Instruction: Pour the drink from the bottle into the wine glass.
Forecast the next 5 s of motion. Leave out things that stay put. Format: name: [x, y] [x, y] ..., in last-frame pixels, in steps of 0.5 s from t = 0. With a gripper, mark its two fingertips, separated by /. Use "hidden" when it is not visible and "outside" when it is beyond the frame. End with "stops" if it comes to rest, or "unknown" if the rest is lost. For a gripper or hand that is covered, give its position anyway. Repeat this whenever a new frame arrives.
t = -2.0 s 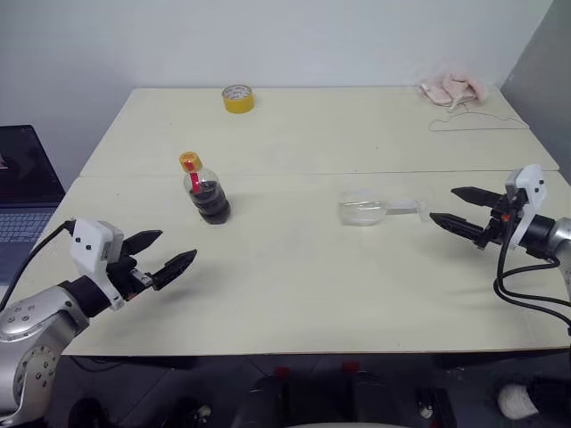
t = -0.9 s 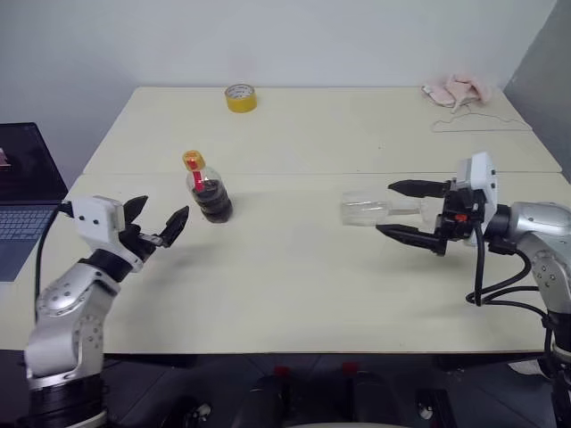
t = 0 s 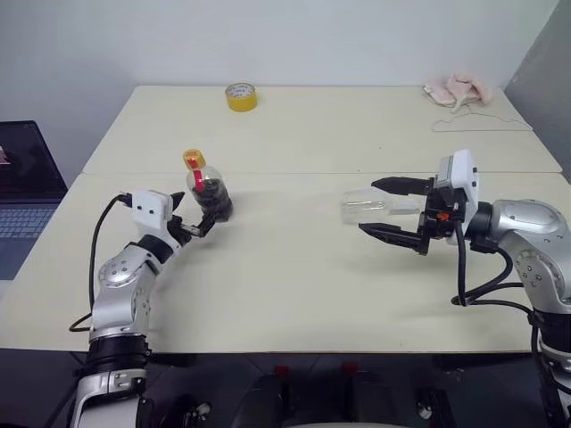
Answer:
plastic bottle of dark drink: [208, 192] [208, 192] [208, 192] [214, 193] [243, 199] [290, 208] [295, 215] [293, 218] [288, 222] [289, 222] [297, 233]
yellow bottle cap: [192, 160] [192, 160] [192, 160] [202, 162] [234, 168] [288, 177] [295, 183] [294, 186] [287, 190] [290, 191] [300, 207]
left gripper: [185, 192]/[218, 211] [196, 185]/[234, 198] [200, 181]/[238, 193] [205, 187]/[233, 193] [233, 193]/[261, 200] [280, 201]/[307, 209] [285, 207]/[312, 216] [283, 210]/[310, 218] [278, 214]/[306, 224] [279, 214]/[306, 224] [288, 225]/[314, 236]
right gripper: [358, 226]/[370, 184] [347, 225]/[360, 182] [343, 226]/[355, 184] [337, 219]/[351, 176] [314, 200]/[335, 160] [288, 184]/[312, 154] [286, 185]/[306, 163] [283, 186]/[304, 164] [269, 198]/[294, 169] [277, 195]/[286, 179] [294, 221]/[289, 196]

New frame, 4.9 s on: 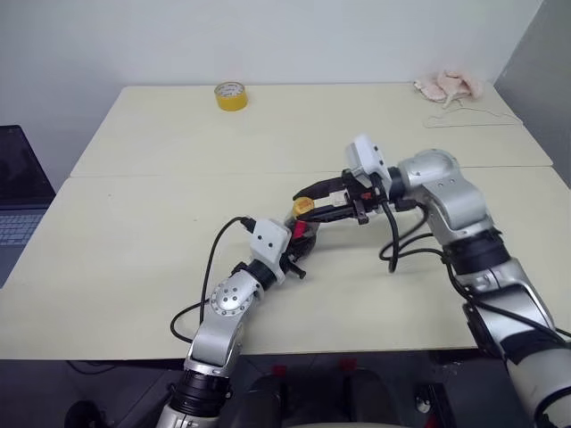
plastic bottle of dark drink: [299, 234] [289, 228] stops
yellow bottle cap: [303, 208] [289, 203] [290, 202] [290, 202] [290, 201] [292, 200] stops
left gripper: [290, 226]/[316, 237] [280, 220]/[307, 231] stops
right gripper: [296, 218]/[293, 198] [285, 235]/[275, 186] [276, 158]/[298, 118] [265, 179]/[294, 147] [256, 187]/[287, 157] [251, 190]/[282, 160] [255, 191]/[286, 164] [262, 191]/[294, 164] [278, 194]/[308, 170] [297, 186]/[326, 171] [281, 185]/[312, 169]

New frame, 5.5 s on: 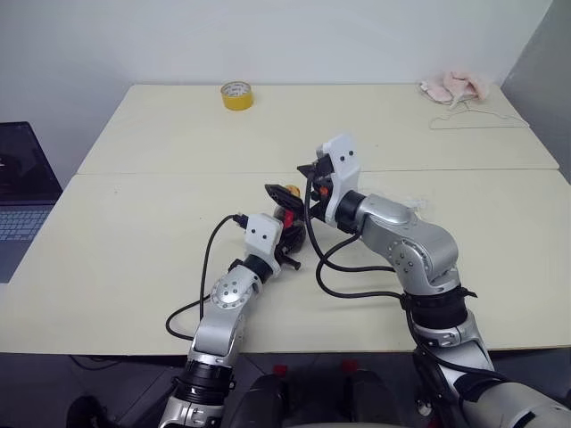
right gripper: [265, 185]/[297, 167] [281, 193]/[312, 172] [312, 198]/[340, 176] [296, 201]/[322, 175] [276, 194]/[304, 171] [270, 189]/[300, 169] [274, 190]/[304, 171] [281, 196]/[309, 176] [286, 199]/[309, 182] [299, 208]/[317, 189] [278, 194]/[305, 172]

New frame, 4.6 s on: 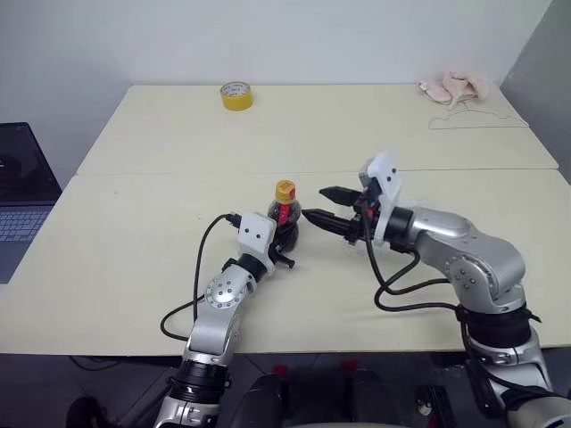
plastic bottle of dark drink: [284, 220] [283, 220] [283, 220] [283, 220] [283, 220] [283, 220] [285, 220] [284, 218] [213, 185] [190, 196] [175, 206]
yellow bottle cap: [285, 190] [285, 190] [285, 190] [286, 190] [286, 190] [286, 190] [292, 188] [295, 177] [416, 157] [448, 178] [458, 205]
left gripper: [271, 214]/[298, 225] [271, 214]/[298, 225] [271, 214]/[298, 225] [270, 214]/[297, 225] [270, 214]/[297, 225] [270, 214]/[297, 225] [273, 214]/[300, 225] [271, 214]/[298, 225] [201, 189]/[231, 192] [179, 200]/[210, 201] [166, 211]/[196, 210]
right gripper: [302, 210]/[319, 191] [272, 190]/[302, 167] [265, 190]/[296, 168] [266, 186]/[297, 167] [271, 190]/[301, 170] [276, 193]/[302, 174] [282, 193]/[294, 181] [285, 183]/[297, 173] [406, 159]/[419, 154] [435, 179]/[453, 175] [442, 206]/[465, 200]

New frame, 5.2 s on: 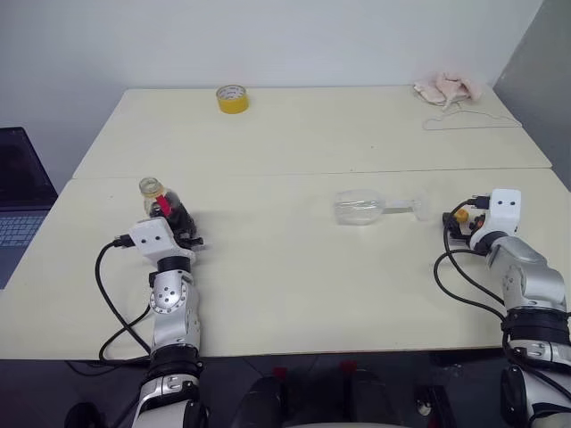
clear wine glass: [378, 208] [378, 208] [378, 208] [378, 208] [378, 208] [378, 208] [379, 206] [378, 202] [374, 198] [372, 194] [372, 192]
left gripper: [161, 215]/[190, 214] [158, 218]/[192, 212] [160, 222]/[198, 216] [163, 226]/[204, 219] [229, 242]/[266, 251] [284, 238]/[315, 262] [290, 232]/[319, 259] [289, 231]/[317, 259] [286, 230]/[316, 257] stops
right gripper: [445, 217]/[470, 210] [449, 210]/[482, 202] [454, 202]/[489, 194] [459, 194]/[496, 186] [434, 205]/[458, 179] [402, 217]/[415, 181] [394, 212]/[401, 190] [391, 205]/[394, 197] [385, 203]/[389, 189] [381, 201]/[384, 184] [379, 202]/[381, 182]

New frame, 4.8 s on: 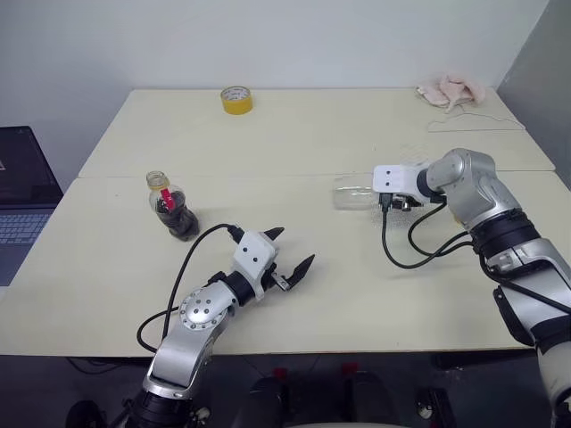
plastic bottle of dark drink: [174, 207] [174, 207] [174, 207] [174, 207] [174, 207] [174, 207] [174, 207] [179, 208] [186, 208] stops
yellow bottle cap: [463, 216] hidden hidden hidden [463, 216] hidden [463, 216] [466, 220] [469, 225] stops
clear wine glass: [372, 193] [372, 190] [374, 190] [374, 190] [375, 196] [350, 170] [309, 166] [318, 187] [334, 199] [339, 203] [343, 201]
right gripper: [381, 197]/[383, 188] [376, 210]/[379, 172] [372, 210]/[376, 174] [377, 210]/[380, 173] [382, 201]/[385, 191] [360, 185]/[365, 177] [309, 188]/[320, 184] [313, 207]/[325, 202] [324, 217]/[337, 214] [323, 239]/[339, 222] [336, 253]/[354, 230]

